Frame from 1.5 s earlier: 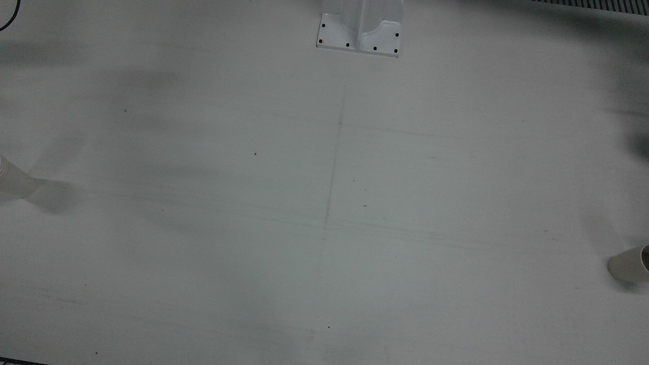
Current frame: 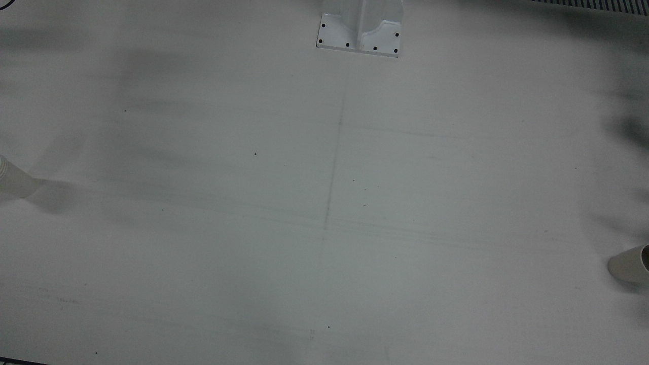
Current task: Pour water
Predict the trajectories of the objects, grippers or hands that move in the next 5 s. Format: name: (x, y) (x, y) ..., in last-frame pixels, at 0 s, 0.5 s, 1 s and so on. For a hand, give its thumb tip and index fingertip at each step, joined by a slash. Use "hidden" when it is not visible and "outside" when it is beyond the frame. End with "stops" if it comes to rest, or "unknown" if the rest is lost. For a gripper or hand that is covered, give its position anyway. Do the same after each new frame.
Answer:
right robot hand: outside outside outside outside outside outside (625, 223)/(643, 270) (618, 237)/(630, 279) (619, 247)/(627, 283) (623, 253)/(630, 284) (625, 256)/(631, 286)

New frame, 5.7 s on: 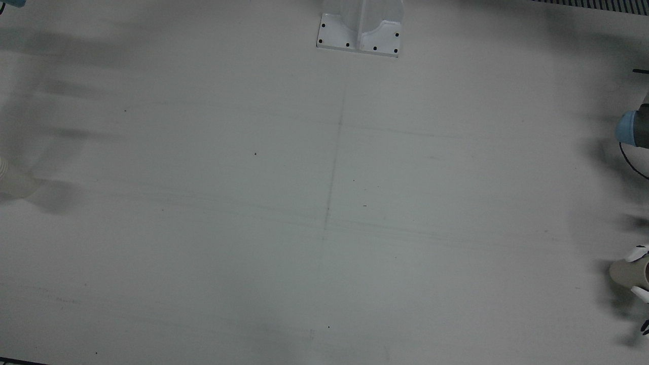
stack of white paper cups: (12, 177) (12, 177) (12, 177) (12, 177) (12, 177) (12, 177) (11, 177) (12, 175) (14, 172) (9, 170) (17, 161)
single beige paper cup: (637, 273) (630, 271) (623, 269) (622, 269) (620, 269) (621, 268) (622, 267) (622, 264) (618, 255) (605, 247) (531, 212)
left robot hand: outside outside outside outside outside outside outside (46, 165)/(25, 202) (46, 171)/(29, 185) (37, 168)/(20, 180) (37, 152)/(25, 162)
right robot hand: (627, 260)/(632, 288) (612, 257)/(616, 284) (600, 255)/(603, 281) (599, 255)/(600, 280) (598, 255)/(597, 280) (599, 254)/(598, 279) (601, 254)/(600, 278) (600, 251)/(599, 275) (590, 241)/(590, 267) (577, 233)/(575, 258) (508, 199)/(503, 221)

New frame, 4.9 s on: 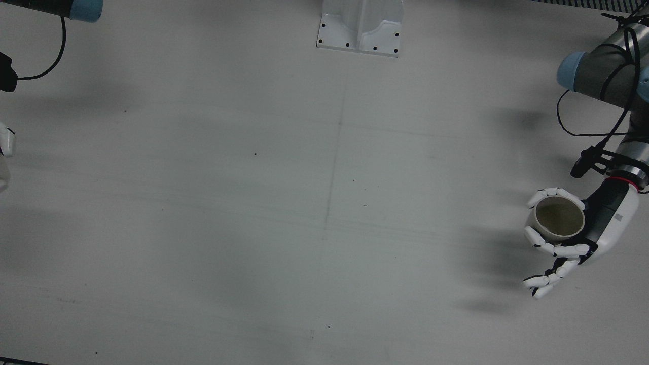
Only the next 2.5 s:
stack of white paper cups: (0, 168) (67, 138) (162, 132) (263, 132) (232, 124) (79, 109)
single beige paper cup: (556, 218) (459, 194) (418, 181) (389, 170) (391, 173) (423, 191)
left robot hand: (9, 154)/(0, 167) (120, 146)/(99, 148) (205, 134)/(196, 148) (286, 120)/(292, 151) (254, 116)/(256, 143) (119, 122)/(96, 123)
right robot hand: (529, 206)/(526, 228) (443, 177)/(432, 201) (407, 162)/(393, 186) (380, 149)/(365, 174) (381, 153)/(367, 178) (408, 173)/(397, 196)

